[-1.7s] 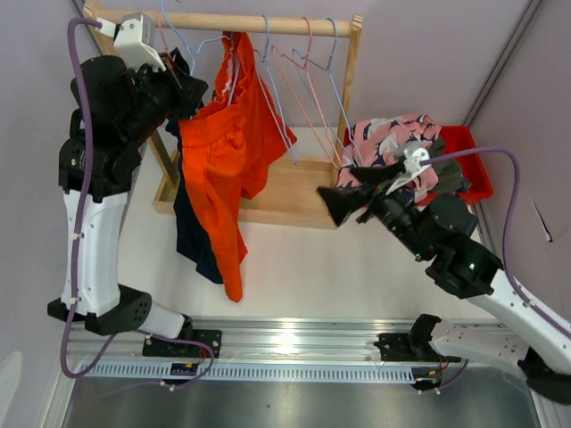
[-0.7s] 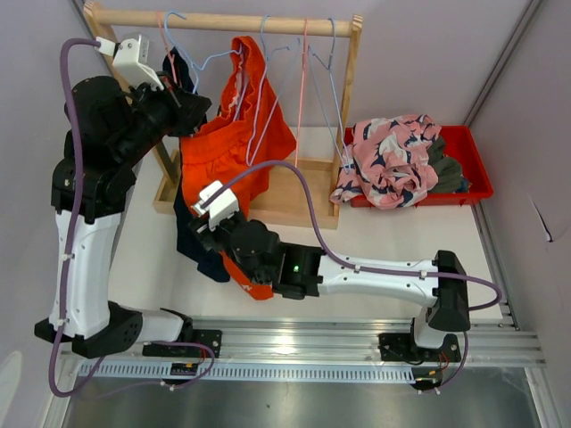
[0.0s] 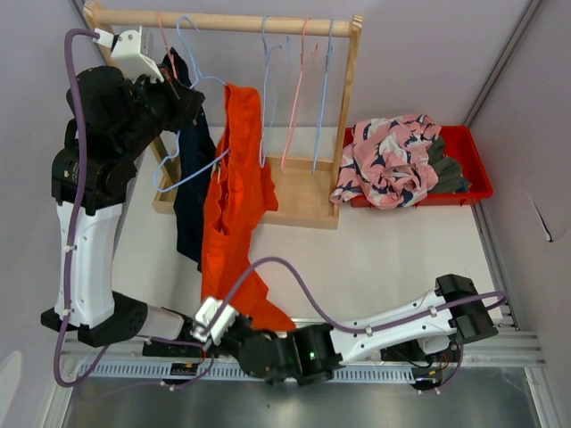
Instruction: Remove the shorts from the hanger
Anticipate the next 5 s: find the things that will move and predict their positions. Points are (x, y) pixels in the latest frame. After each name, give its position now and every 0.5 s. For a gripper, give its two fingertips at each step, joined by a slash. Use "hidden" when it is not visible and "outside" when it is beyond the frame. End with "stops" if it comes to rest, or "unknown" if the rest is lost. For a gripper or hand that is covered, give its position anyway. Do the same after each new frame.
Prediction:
orange shorts: (238, 212) (249, 228) (302, 221) (372, 206) (406, 180) (409, 178) (411, 176) (412, 172) (413, 171) (417, 174) (418, 176)
blue wire hanger: (191, 123) (197, 168) (194, 182) (189, 183) (190, 181) (200, 181) (210, 166) (233, 115) (254, 83) (263, 91) (262, 87)
robot's left gripper: (201, 94)/(201, 94) (208, 139)/(208, 139) (188, 171)/(188, 171) (185, 168)/(185, 168) (189, 170)/(189, 170) (201, 176)/(201, 176) (205, 151)/(205, 151) (217, 84)/(217, 84) (250, 63)/(250, 63) (249, 94)/(271, 95) (165, 70)/(201, 65)
robot's right gripper: (201, 310)/(201, 309) (212, 258)/(212, 258) (271, 224)/(271, 224) (402, 158)/(403, 158) (432, 63)/(432, 63) (491, 4)/(491, 4) (415, 147)/(425, 152) (406, 156)/(433, 172) (406, 174)/(432, 188) (405, 179)/(431, 193) (406, 185)/(433, 198)

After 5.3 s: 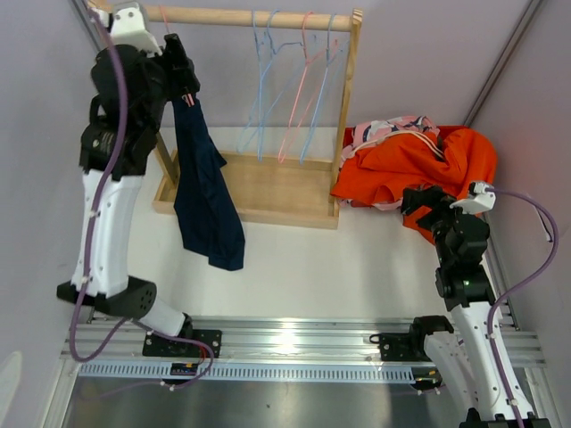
navy shorts: (204, 174) (205, 173) (206, 168) (202, 157) (198, 156) (202, 167) (200, 170) (206, 214) (224, 239) (246, 244) (278, 255)
pink wire hanger: (180, 64) (182, 64) (186, 67) (180, 75) (170, 90) (176, 103) (170, 115) (168, 157) (178, 191) (172, 138) (204, 76)
robot's left gripper: (155, 70)/(190, 63) (181, 80)/(204, 76) (192, 80)/(192, 80) (185, 72)/(185, 72) (177, 91)/(177, 91) (180, 105)/(180, 105) (173, 116)/(173, 116) (168, 127)/(168, 127) (184, 184)/(184, 184) (174, 129)/(174, 129) (206, 56)/(206, 56)
robot's right gripper: (407, 189)/(434, 201) (407, 194)/(435, 205) (407, 194)/(435, 206) (410, 143)/(440, 139) (214, 201)/(246, 171) (167, 222)/(200, 195) (179, 224)/(179, 224) (212, 292)/(212, 292) (208, 187)/(208, 186) (268, 276)/(269, 275) (312, 277)/(312, 277)

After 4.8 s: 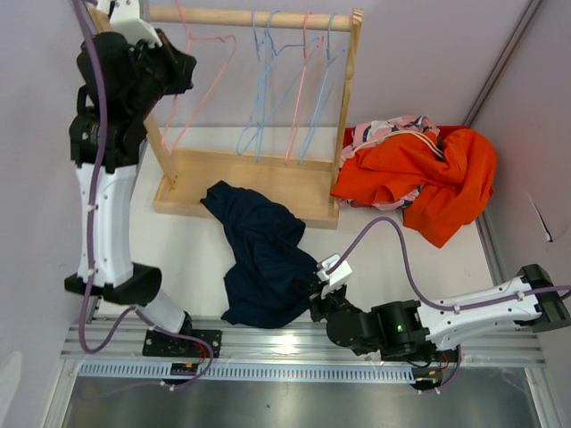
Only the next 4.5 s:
orange shorts: (421, 180) (421, 180) (421, 180) (415, 183) (411, 188) stops
navy shorts: (261, 255) (305, 255) (463, 136) (461, 148) (458, 156) (451, 154) stops
pink wire hanger: (194, 76) (220, 76) (217, 82) (218, 81) (219, 80) (214, 82) (219, 82) stops
robot's left gripper: (193, 60)/(193, 60) (221, 71)/(221, 71) (217, 84)/(220, 83) (216, 91)/(222, 91) (204, 93)/(235, 89) (169, 94)/(206, 89) (176, 202)/(206, 201) (176, 228)/(206, 228) (174, 229)/(204, 228) (170, 229)/(201, 226)
robot's right gripper: (302, 281)/(302, 281) (347, 221)/(348, 221) (497, 25)/(497, 25) (432, 90)/(432, 90) (377, 153)/(402, 165) (420, 128)/(452, 143) (404, 201)/(432, 205) (404, 226)/(433, 230) stops

